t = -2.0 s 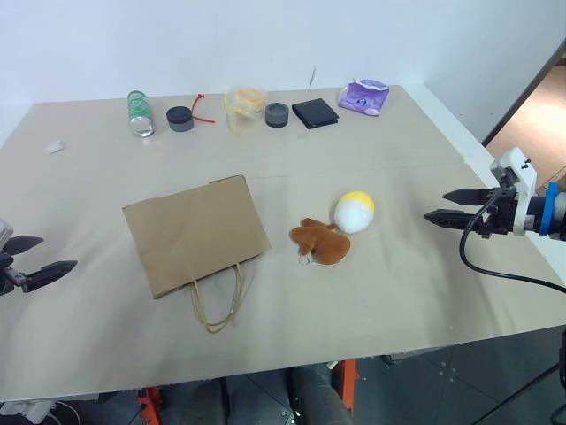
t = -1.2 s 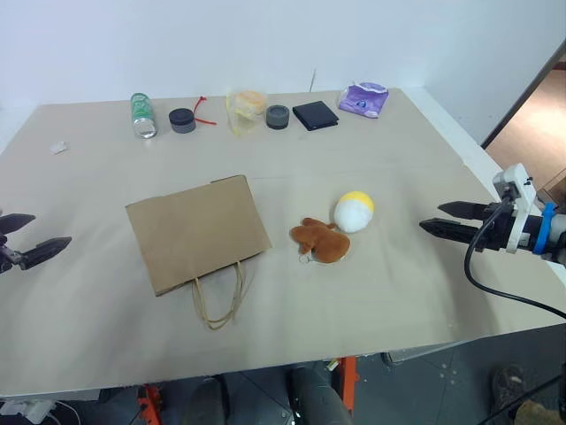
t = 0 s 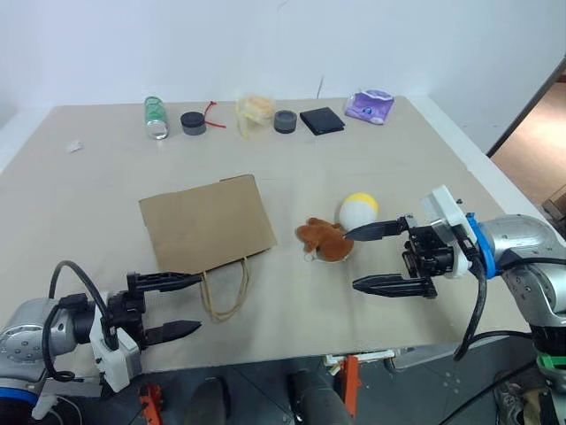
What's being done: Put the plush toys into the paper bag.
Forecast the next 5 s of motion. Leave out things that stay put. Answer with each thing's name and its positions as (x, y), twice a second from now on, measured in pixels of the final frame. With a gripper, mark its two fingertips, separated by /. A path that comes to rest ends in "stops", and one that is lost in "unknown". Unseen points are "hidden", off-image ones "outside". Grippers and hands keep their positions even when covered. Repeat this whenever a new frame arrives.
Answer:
brown paper bag: (206, 230) (206, 230) (207, 223) (204, 211) (203, 206) (202, 197) (196, 200) (196, 207) (194, 207) (192, 207) (189, 209)
brown plush toy: (325, 240) (325, 240) (325, 240) (325, 240) (325, 240) (325, 240) (325, 240) (325, 240) (307, 226) (276, 204) (221, 212)
left gripper: (203, 278)/(202, 324) (218, 271)/(214, 315) (235, 274)/(232, 283) (236, 226)/(236, 231) (227, 208)/(228, 212) (185, 143)/(188, 146) (174, 116)/(180, 120) (192, 154)/(196, 158) (195, 162)/(199, 167) (193, 160)/(197, 165) (200, 159)/(204, 164)
right gripper: (343, 236)/(352, 284) (340, 235)/(346, 282) (335, 233)/(340, 281) (299, 232)/(297, 269) (232, 211)/(221, 223) (233, 218)/(229, 222) (233, 219)/(229, 223) (284, 190)/(265, 210) (304, 195)/(288, 215) (275, 199)/(268, 209) (225, 219)/(222, 223)

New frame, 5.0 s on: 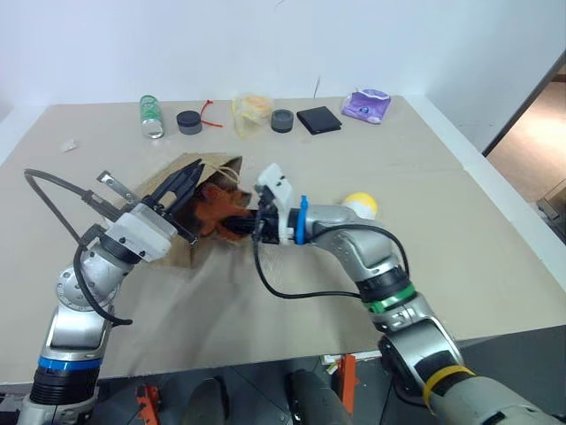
brown paper bag: (189, 209) (172, 200) (186, 211) (181, 210) (177, 209) (171, 209) (169, 210) (167, 211) (168, 213) (172, 214) (173, 215)
brown plush toy: (221, 212) hidden (203, 215) (196, 213) (192, 214) (189, 215) (185, 216) (183, 217) (184, 218) (190, 216) (190, 216)
white and yellow plush toy: (357, 213) (357, 213) (357, 213) (358, 214) (335, 210) (227, 193) (208, 196) (202, 205) (217, 223) (222, 221) (222, 221)
left gripper: (200, 159)/(204, 164) (206, 161)/(211, 166) (188, 148)/(193, 152) (165, 158)/(169, 161) (154, 155)/(158, 158) (157, 152)/(161, 155) (157, 151)/(162, 154) (157, 150)/(162, 154) (157, 150)/(163, 152) (160, 151)/(164, 154) (161, 153)/(165, 156)
right gripper: (225, 219)/(222, 223) (184, 209)/(179, 217) (256, 189)/(239, 218) (358, 191)/(342, 204) (333, 195)/(323, 202) (223, 178)/(215, 183) (204, 182)/(196, 187) (184, 188)/(173, 197) (164, 197)/(147, 215) (223, 217)/(208, 253) (250, 249)/(242, 287)

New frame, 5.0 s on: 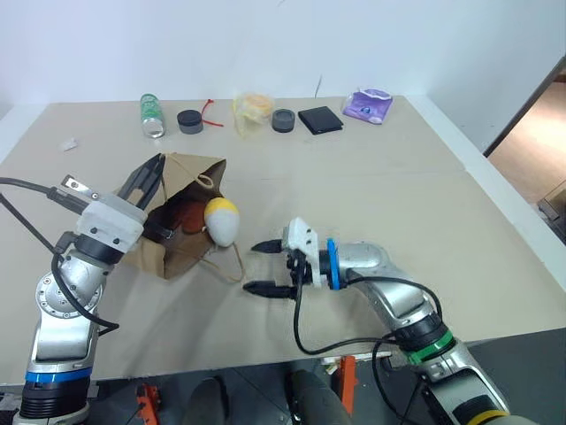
brown paper bag: (173, 215) (174, 213) (182, 214) (195, 220) (198, 222) (202, 223) (197, 222) (194, 223) (192, 221) (201, 220) (232, 240)
brown plush toy: (190, 216) (193, 214) (205, 207) (215, 201) (213, 200) (213, 199) (210, 197) hidden hidden hidden hidden
white and yellow plush toy: (222, 221) (224, 215) (224, 194) (209, 195) (196, 223) (196, 224) (192, 224) (187, 224) hidden hidden hidden
left gripper: (161, 153)/(165, 156) (161, 154)/(165, 156) (157, 152)/(162, 155) (151, 151)/(155, 154) (149, 165)/(167, 173) (144, 189)/(181, 204) (136, 211)/(169, 225) (155, 232)/(192, 251) (155, 229)/(192, 243) (176, 229)/(191, 234) (201, 242)/(208, 246)
right gripper: (250, 249)/(242, 287) (242, 249)/(237, 276) (247, 216)/(246, 221) (250, 181)/(247, 191) (254, 172)/(244, 201) (254, 179)/(241, 212) (220, 227)/(218, 232) (192, 222)/(191, 227) (201, 218)/(199, 225) (268, 189)/(267, 209) (337, 172)/(344, 206)

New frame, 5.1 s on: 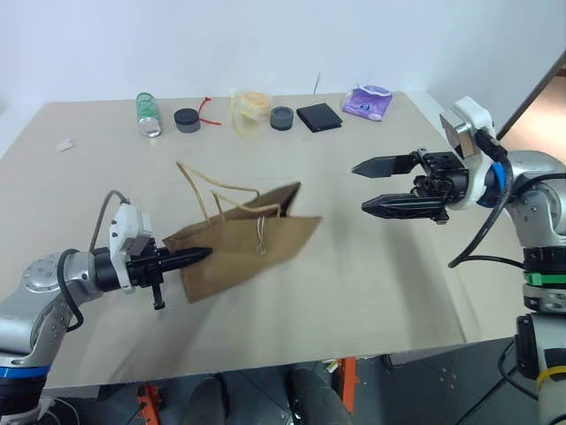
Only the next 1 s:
brown paper bag: (241, 246) (250, 259) (249, 268)
left gripper: (207, 247)/(213, 251) (211, 254)/(218, 258) (204, 228)/(210, 267)
right gripper: (351, 170)/(361, 207) (350, 183)/(360, 221) (348, 186)/(358, 226)

